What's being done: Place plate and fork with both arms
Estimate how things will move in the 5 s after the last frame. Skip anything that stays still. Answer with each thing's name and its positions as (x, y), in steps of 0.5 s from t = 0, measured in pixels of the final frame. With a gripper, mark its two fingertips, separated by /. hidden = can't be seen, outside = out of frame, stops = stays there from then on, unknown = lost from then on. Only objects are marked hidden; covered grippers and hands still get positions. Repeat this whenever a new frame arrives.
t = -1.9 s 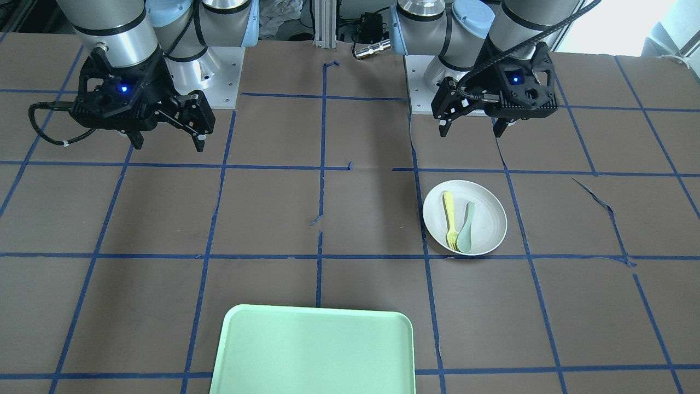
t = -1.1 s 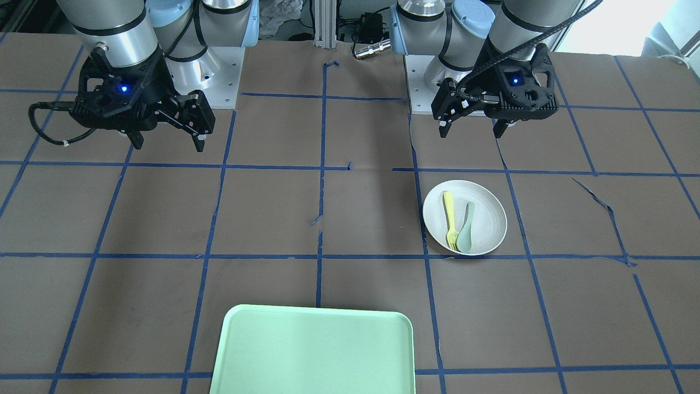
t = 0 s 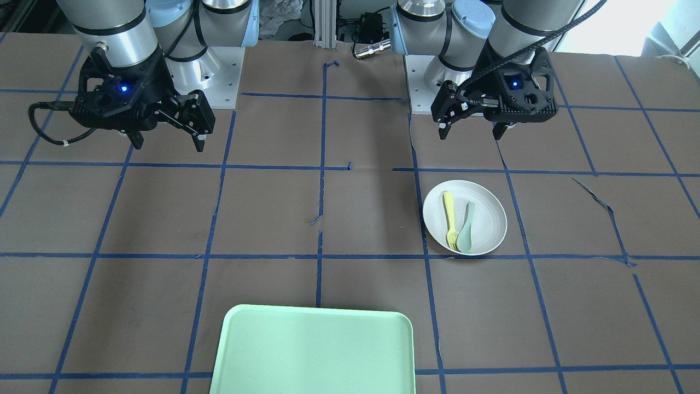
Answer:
white round plate: (465, 218) (465, 218) (465, 218) (465, 218) (465, 218) (465, 218) (465, 218) (465, 220) (465, 225) (466, 229) (446, 263)
yellow plastic fork: (450, 220) (450, 220) (450, 220) (450, 220) (450, 220) (450, 220) (450, 220) (450, 221) (450, 225) (450, 229) (429, 263)
pale green spoon: (466, 228) (466, 228) (466, 228) (466, 228) (466, 228) (466, 228) (466, 228) (465, 229) (462, 232) (459, 234) (442, 269)
robot's left gripper: (491, 137)/(442, 137) (491, 138)/(442, 137) (491, 137)/(442, 137) (491, 140)/(443, 140) (503, 166)/(459, 163) (515, 194)/(481, 191) (512, 207)/(485, 205) (505, 213)/(491, 212) (502, 216)/(500, 216) (505, 221)/(504, 221) (494, 237)/(493, 237)

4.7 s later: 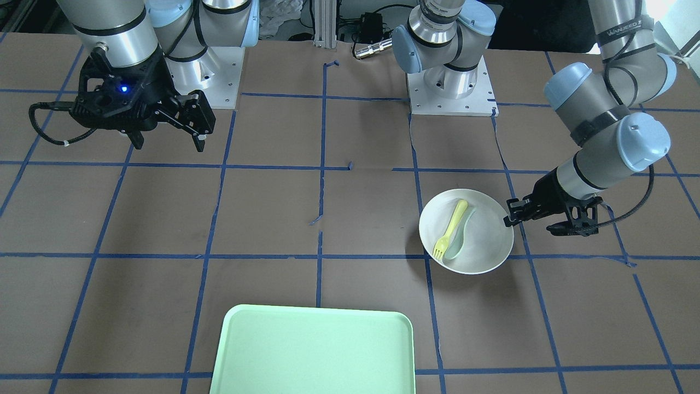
white round plate: (466, 231) (436, 279) (404, 327) (351, 361) (328, 372) (317, 374) stops
yellow plastic fork: (450, 230) (419, 280) (387, 329) (337, 367) (315, 379) (305, 381) stops
pale green spoon: (458, 235) (433, 285) (406, 335) (353, 372) (330, 384) (320, 386) stops
robot's left gripper: (504, 224)/(503, 224) (483, 247)/(482, 247) (440, 296)/(439, 297) (389, 341)/(388, 342) (365, 354)/(364, 355) (357, 353)/(355, 354) (364, 343)/(351, 351) (421, 322)/(381, 334) (476, 251)/(431, 257) (488, 181)/(438, 184) (481, 148)/(430, 150)

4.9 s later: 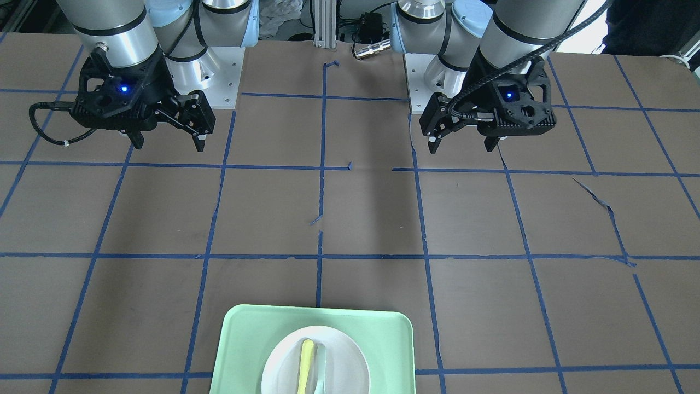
robot's right gripper: (199, 148)/(143, 145) (200, 149)/(143, 147) (203, 153)/(147, 151) (203, 158)/(147, 155) (241, 223)/(186, 224) (278, 326)/(226, 328) (290, 372)/(245, 370) (307, 374)/(281, 372) (311, 372)/(293, 371) stops

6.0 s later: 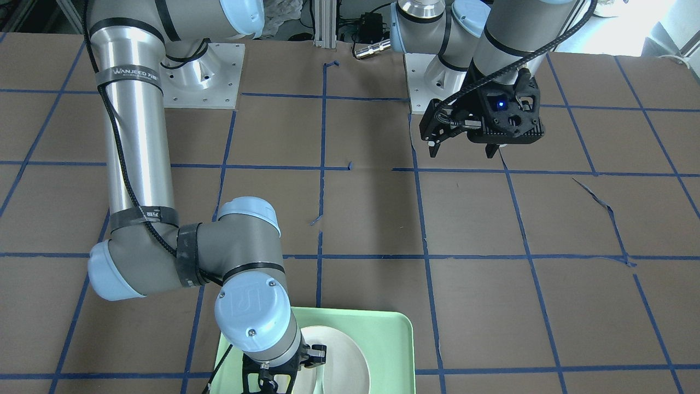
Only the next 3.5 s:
robot's right gripper: (285, 358)/(275, 358) (258, 350)/(248, 350) (256, 347)/(246, 347) (263, 343)/(219, 346) (223, 278)/(167, 278) (202, 172)/(142, 170) (203, 158)/(144, 153) (206, 160)/(150, 153)

